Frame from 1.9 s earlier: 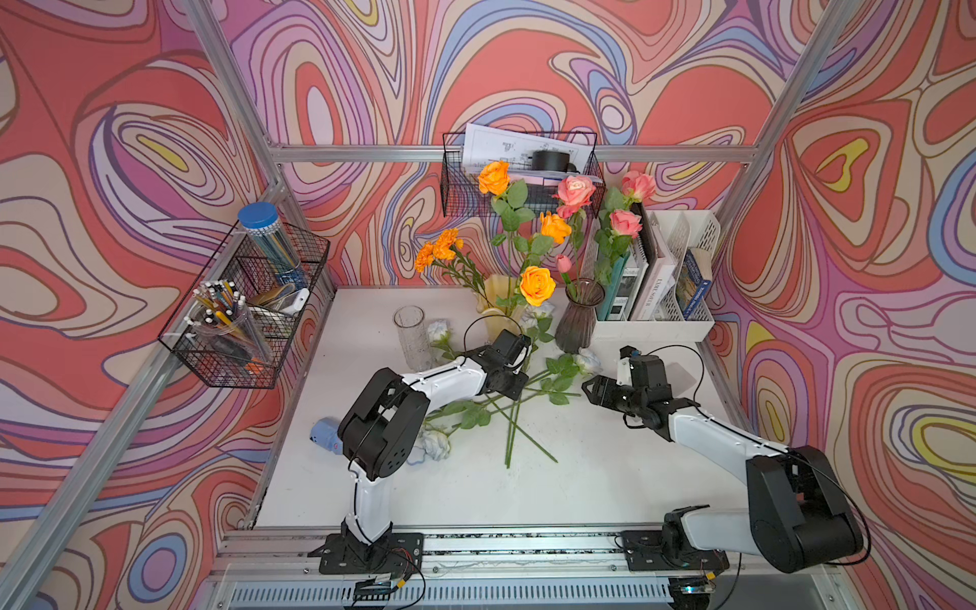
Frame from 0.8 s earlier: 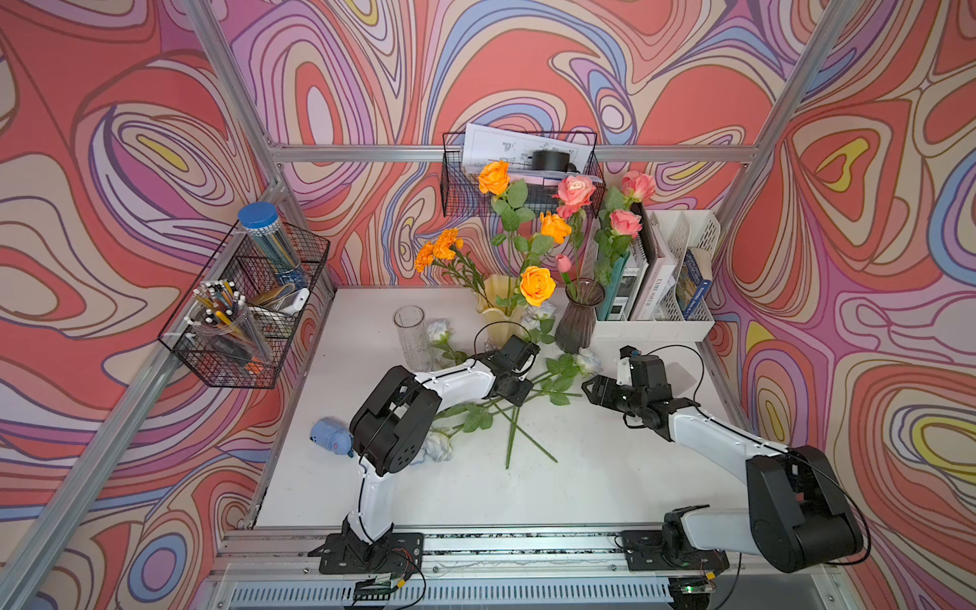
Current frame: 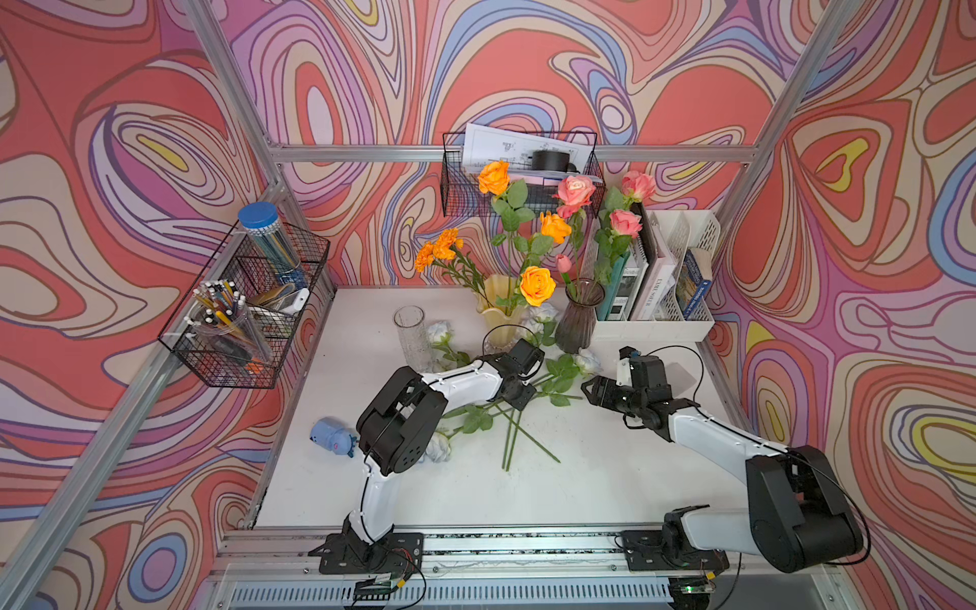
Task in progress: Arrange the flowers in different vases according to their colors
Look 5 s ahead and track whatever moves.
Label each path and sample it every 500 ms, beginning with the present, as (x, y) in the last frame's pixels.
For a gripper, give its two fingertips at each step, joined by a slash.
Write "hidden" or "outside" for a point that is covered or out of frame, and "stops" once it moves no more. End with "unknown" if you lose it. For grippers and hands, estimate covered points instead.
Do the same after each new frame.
white rose: (525, 375) (522, 371) (522, 368) (520, 365) (521, 361) (522, 355) (522, 354) (522, 354) (522, 354) (520, 356) (518, 362)
white rose: (531, 387) (532, 389) (531, 386) (530, 385) (531, 385) (538, 394) (547, 414) (549, 424) stops
robot's left gripper: (517, 392)/(524, 396) (519, 393)/(521, 394) (516, 381)/(518, 382) (512, 378)/(513, 380) (514, 368)/(516, 369) (506, 367)/(508, 368) (514, 359)/(515, 361) (514, 359)/(515, 360) (514, 359)/(515, 360) (507, 359)/(509, 360) (505, 366)/(506, 368)
robot's right gripper: (584, 387)/(604, 393) (584, 387)/(604, 393) (584, 387)/(604, 393) (583, 387)/(603, 393) (580, 387)/(600, 393) (577, 385)/(595, 390) (566, 374)/(579, 376) (519, 388)/(530, 384) (509, 391)/(515, 389) (515, 389)/(516, 389) (518, 397)/(519, 396)

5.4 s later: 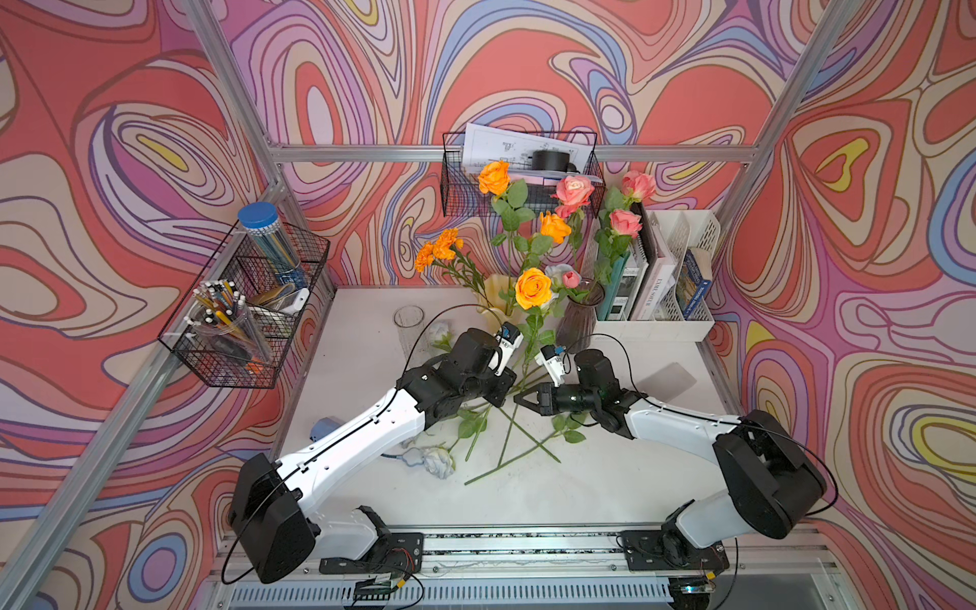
white rose: (515, 366) (517, 358) (528, 361) (567, 320) (550, 212) (429, 134) (370, 138) (382, 178) (395, 228) (403, 259) (401, 259)
white rose: (525, 371) (526, 372) (538, 384) (560, 342) (568, 307) (552, 278) (520, 249) (492, 233) (470, 225) (445, 218) (419, 222)
yellow-orange rose: (525, 302) (509, 300) (508, 303) (511, 305) (512, 305) (512, 305) (512, 304) (503, 294) (484, 282) (464, 279) (453, 278)
robot's left gripper: (511, 373)/(513, 374) (506, 381)/(508, 382) (512, 392)/(514, 394) (535, 380)/(536, 382) (532, 298)/(534, 300) (412, 224)/(415, 224) (385, 221)/(387, 221) (390, 243)/(393, 243) (387, 273)/(403, 274) (335, 285)/(365, 276) (334, 341)/(362, 327)
robot's right gripper: (516, 398)/(517, 398) (522, 405)/(523, 405) (539, 419)/(540, 418) (553, 391)/(554, 390) (545, 360)/(546, 359) (537, 348)/(538, 347) (508, 311)/(509, 310) (475, 292)/(476, 291) (461, 284)/(462, 283) (428, 272)/(429, 271) (411, 275)/(412, 274)

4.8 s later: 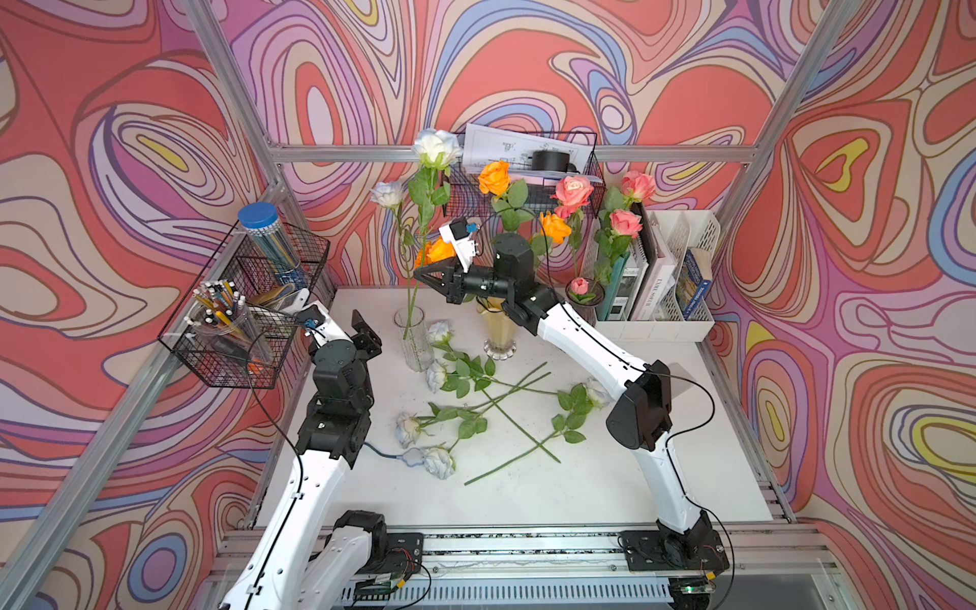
white rose: (424, 217) (414, 228) (409, 239) (406, 249) (421, 291) stops
yellow-orange rose: (454, 278) (451, 279) (455, 277) (464, 270) (467, 282) (470, 297) (458, 291) stops
robot's left gripper: (330, 327)/(357, 313) (334, 342)/(361, 328) (338, 346)/(365, 332) (341, 345)/(367, 332) (363, 341)/(390, 332) (414, 359)/(441, 358) (498, 394)/(519, 408) (531, 426)/(545, 444) (526, 439)/(536, 454) (528, 446)/(533, 453) (531, 447)/(532, 449)
robot's right gripper: (415, 273)/(416, 272) (409, 279)/(410, 278) (408, 267)/(410, 265) (405, 285)/(408, 281) (413, 311)/(433, 289) (465, 363)/(484, 340) (559, 358)/(586, 356) (584, 368)/(609, 375) stops

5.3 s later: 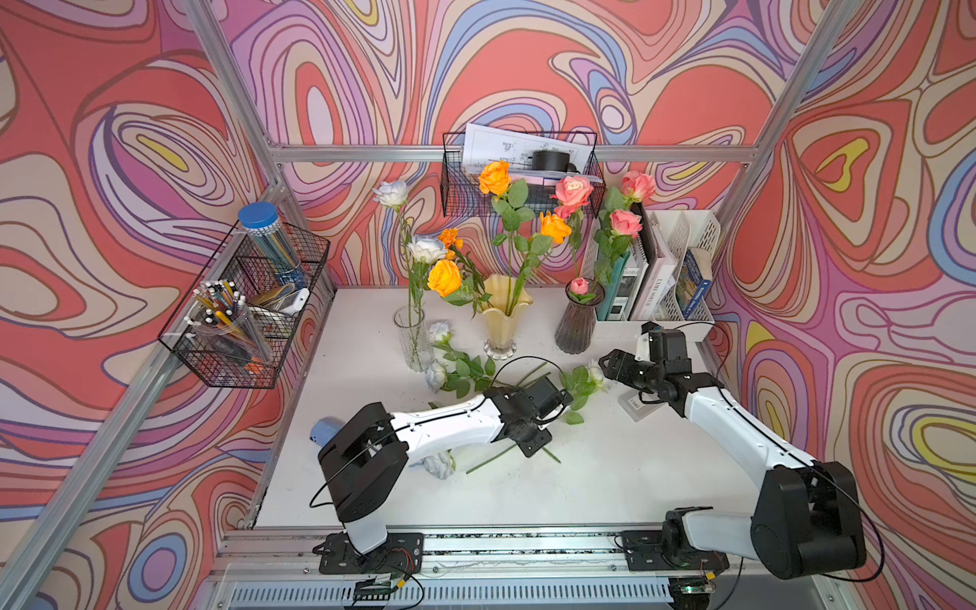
white rose: (549, 412) (554, 328) (401, 174) (370, 177) (374, 220) (396, 269) (402, 279) stops
robot's left gripper: (536, 432)/(537, 434) (540, 351)/(542, 353) (412, 248)/(416, 249) (385, 236)/(388, 236) (394, 263)/(396, 263) (386, 287)/(407, 285) (419, 312)/(443, 314) (433, 379)/(454, 382) (434, 393)/(455, 395) stops
robot's right gripper: (603, 361)/(626, 371) (639, 352)/(665, 365) (636, 356)/(662, 368) (628, 359)/(653, 371) (624, 361)/(648, 372) (619, 357)/(642, 368) (595, 360)/(615, 367) (524, 371)/(544, 362) (506, 399)/(521, 384) (498, 392)/(514, 376) (495, 389)/(509, 371)

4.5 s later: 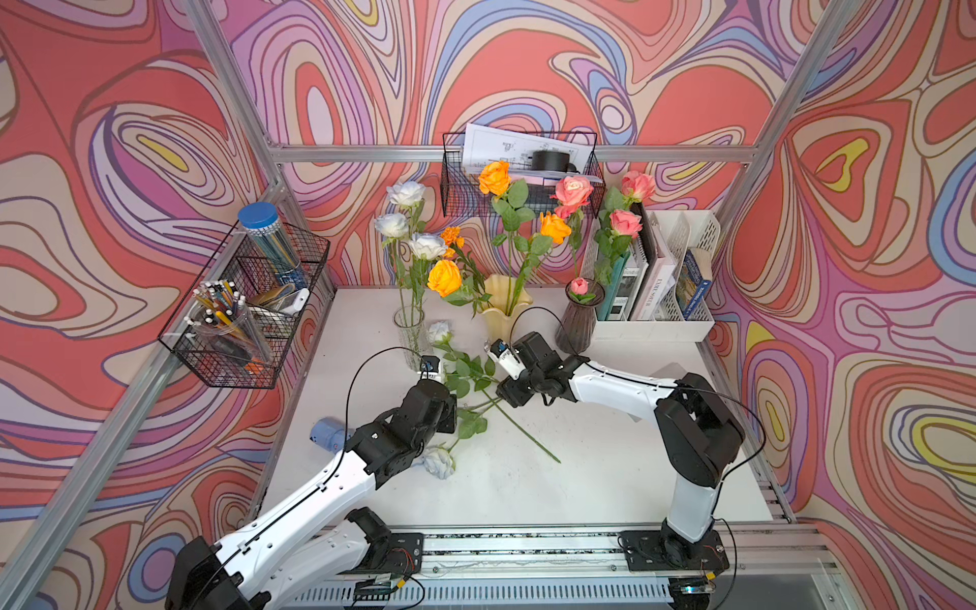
white rose: (493, 381) (493, 381) (493, 381) (491, 378) (486, 375) (472, 356) (454, 341) (441, 347) (412, 323) (371, 275) (380, 235)
robot's left gripper: (434, 395)/(455, 397) (430, 393)/(452, 394) (428, 391)/(450, 393) (426, 391)/(448, 392) (424, 390)/(446, 392) (423, 393)/(445, 394) (418, 393)/(440, 394) (416, 396)/(437, 397) (408, 413)/(427, 413) (410, 420)/(428, 421) (414, 424)/(433, 424)
robot's right gripper: (498, 392)/(514, 376) (495, 389)/(509, 371) (493, 383)/(506, 366) (495, 378)/(500, 371) (487, 366)/(488, 365) (478, 349)/(479, 348) (461, 335)/(462, 333) (451, 340)/(452, 338) (424, 370)/(425, 369) (378, 291)/(379, 290) (380, 238)/(381, 237)

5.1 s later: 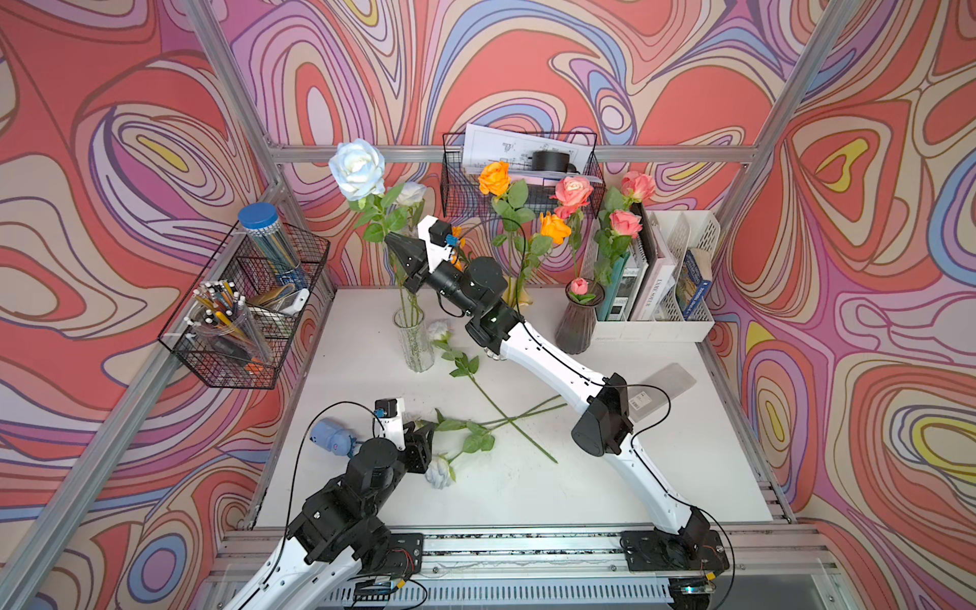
white rose: (383, 227) (399, 231) (400, 243) (389, 268) (378, 293) (374, 303) stops
yellow-orange rose: (467, 279) (471, 280) (474, 284) (490, 294) (506, 304) (510, 300) (506, 286) (523, 290) (529, 312) (525, 310) (522, 308)
robot's right gripper: (389, 234)/(391, 233) (397, 235)/(398, 234) (396, 247)/(397, 246) (396, 301)/(412, 286) (439, 328)/(455, 311) (460, 385)/(475, 372) (468, 383)/(482, 372) (473, 389)/(486, 378) (478, 386)/(483, 382) (480, 384)/(481, 383) (471, 370)/(472, 369)

